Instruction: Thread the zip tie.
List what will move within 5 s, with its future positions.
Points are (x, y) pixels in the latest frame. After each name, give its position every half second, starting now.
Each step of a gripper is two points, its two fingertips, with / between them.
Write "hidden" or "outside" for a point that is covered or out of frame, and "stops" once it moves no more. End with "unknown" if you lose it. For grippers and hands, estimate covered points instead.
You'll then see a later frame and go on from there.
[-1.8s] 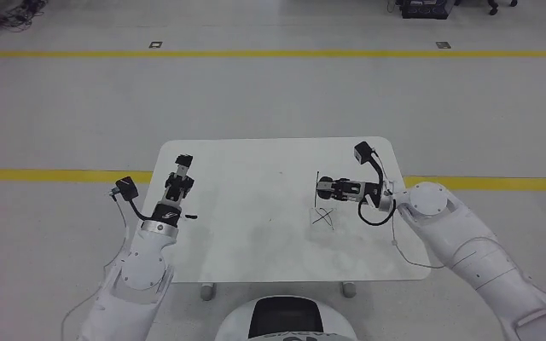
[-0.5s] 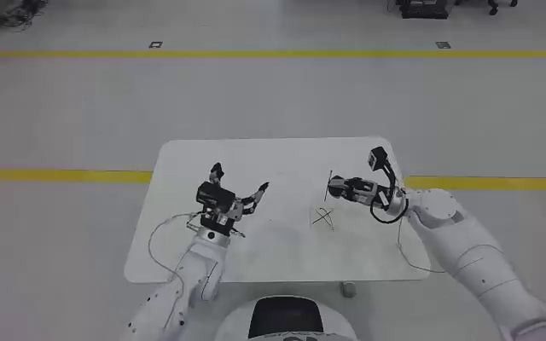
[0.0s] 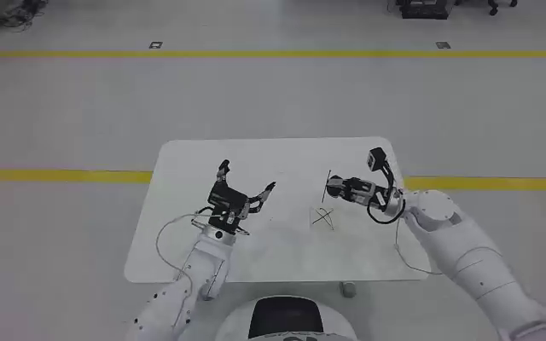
black zip tie: (327, 186) (329, 184) (331, 182) (332, 181) (331, 177) (329, 171) (329, 168) (327, 167) (325, 166) (322, 167) (318, 169)
robot's left gripper: (220, 160)/(273, 184) (238, 155)/(289, 184) (271, 155)/(304, 195) (287, 157)/(309, 200) (287, 146)/(304, 190) (299, 144)/(307, 192) (303, 152)/(310, 199) (304, 148)/(311, 196) (304, 148)/(311, 196) (310, 155)/(314, 189) (308, 157)/(311, 181)
robot's right gripper: (326, 183)/(326, 183) (325, 184)/(325, 184) (331, 179)/(331, 180) (332, 178)/(332, 178) (332, 177)/(332, 177) (330, 170)/(330, 170) (329, 164)/(329, 164) (328, 163)/(327, 164) (328, 162)/(327, 162) (322, 165)/(322, 166) (320, 168)/(320, 168)

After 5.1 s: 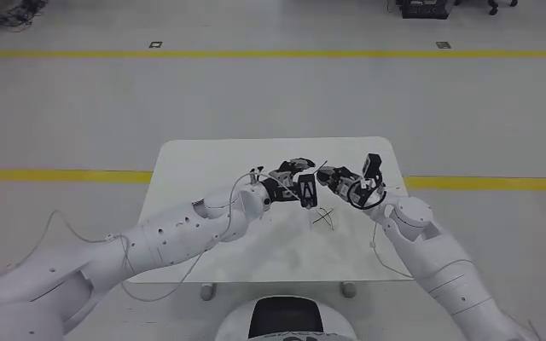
black zip tie: (317, 170) (317, 172) (316, 171) (315, 171) (314, 171) (305, 168) (295, 167) (288, 167) (289, 172) (294, 178) (297, 182)
robot's left gripper: (307, 156)/(311, 179) (310, 159)/(311, 176) (309, 161)/(310, 175) (310, 163)/(311, 175) (311, 171)/(311, 171) (305, 169)/(305, 170) (298, 162)/(298, 163) (281, 160)/(281, 160) (288, 174)/(288, 175) (285, 173)/(285, 173) (289, 182)/(289, 182)
robot's right gripper: (319, 169)/(319, 169) (319, 170)/(319, 170) (318, 170)/(318, 170) (315, 170)/(315, 170) (315, 169)/(315, 170) (329, 156)/(323, 177) (342, 151)/(330, 186) (342, 151)/(330, 186) (342, 151)/(330, 186) (341, 155)/(330, 187) (342, 178)/(331, 200)

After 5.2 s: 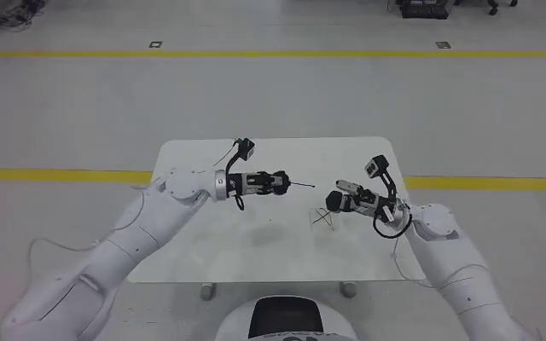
black zip tie: (298, 183) (298, 192) (300, 192) (301, 195) (302, 200) stops
robot's left gripper: (289, 182)/(289, 182) (289, 190)/(289, 190) (291, 191)/(291, 191) (291, 192)/(291, 191) (293, 200)/(293, 200) (294, 202)/(294, 202) (295, 202)/(295, 202) (294, 202)/(294, 202) (294, 202)/(295, 202) (295, 202)/(295, 202) (289, 213)/(294, 189)
robot's right gripper: (339, 183)/(327, 202) (335, 185)/(326, 203) (336, 183)/(325, 202) (336, 193)/(323, 212) (331, 197)/(320, 213) (321, 203)/(316, 212) (318, 206)/(316, 211) (318, 208)/(316, 211) (318, 209)/(317, 210) (317, 210)/(317, 210) (321, 207)/(321, 208)

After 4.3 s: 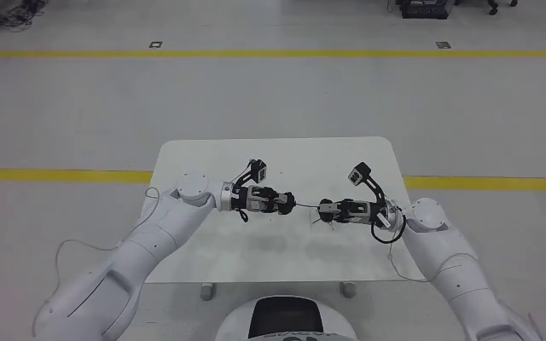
robot's left gripper: (295, 203)/(295, 202) (293, 208)/(296, 195) (286, 214)/(292, 187) (286, 214)/(292, 187) (289, 214)/(295, 187) (303, 213)/(307, 186) (303, 213)/(307, 186) (303, 217)/(307, 189) stops

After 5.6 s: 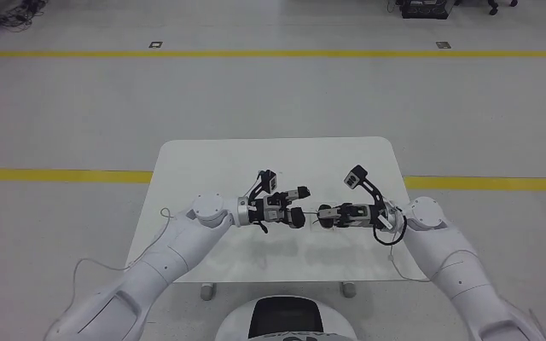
robot's left gripper: (303, 220)/(306, 191) (304, 221)/(307, 192) (305, 221)/(309, 193) (308, 216)/(310, 197) (308, 216)/(309, 199) (311, 213)/(312, 206) (312, 211)/(312, 208) stops

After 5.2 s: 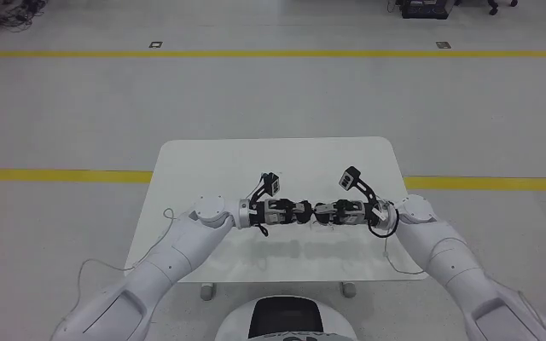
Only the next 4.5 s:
black zip tie: (299, 210) (299, 209) (295, 206) (277, 203) (271, 201) stops
robot's left gripper: (312, 211)/(312, 210) (311, 210)/(311, 209) (307, 206)/(307, 206) (285, 199)/(285, 199) stops
robot's right gripper: (314, 211)/(314, 212) (334, 193)/(320, 219) (335, 193)/(320, 219) (335, 193)/(320, 219) (334, 192)/(320, 218) (329, 194)/(341, 201) (326, 200)/(342, 204) (321, 213)/(342, 202) (316, 219)/(340, 200) (316, 219)/(339, 193)

